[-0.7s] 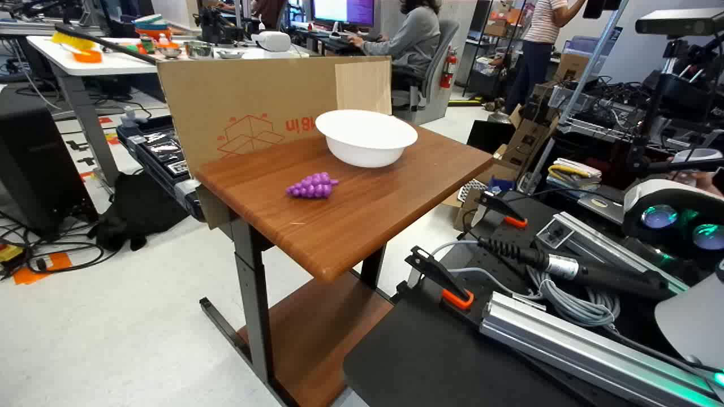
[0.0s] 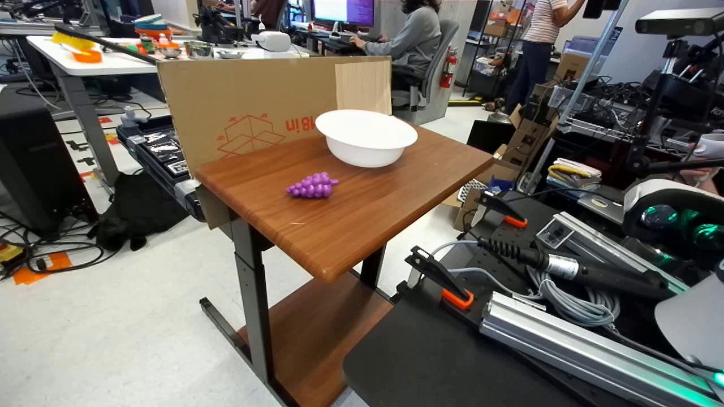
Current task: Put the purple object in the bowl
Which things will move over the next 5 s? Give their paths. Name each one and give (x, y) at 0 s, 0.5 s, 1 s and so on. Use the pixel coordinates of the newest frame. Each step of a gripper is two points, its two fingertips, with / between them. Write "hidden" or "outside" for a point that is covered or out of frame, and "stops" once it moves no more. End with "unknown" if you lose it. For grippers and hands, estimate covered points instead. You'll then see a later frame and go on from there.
gripper: (610, 9)/(592, 18) outside/(571, 10) outside/(532, 11) outside/(514, 11) (455, 11)/(477, 37) (437, 43)/(457, 69) (394, 66)/(400, 96) (367, 93)/(371, 124) (351, 101)/(361, 135) (352, 101)/(358, 133) (345, 122)/(349, 152)

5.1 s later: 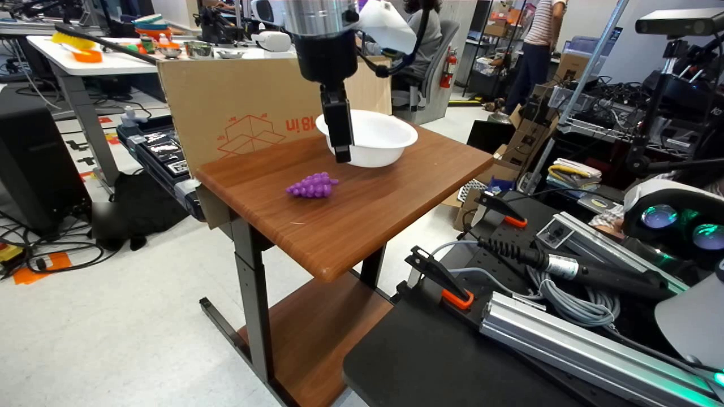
purple toy grape bunch: (312, 185) (312, 185) (312, 185) (312, 185) (312, 185) (313, 184) (308, 170) (299, 146) (297, 109) (346, 93) (386, 91)
gripper: (338, 128)/(344, 158) (323, 141)/(336, 173) (340, 141)/(346, 167) (319, 144)/(322, 169) (306, 153)/(309, 179) (330, 168)/(331, 187) (332, 171)/(331, 182) (323, 163)/(322, 174) (321, 106)/(319, 116) (375, 82)/(372, 89) (410, 96)/(406, 100)

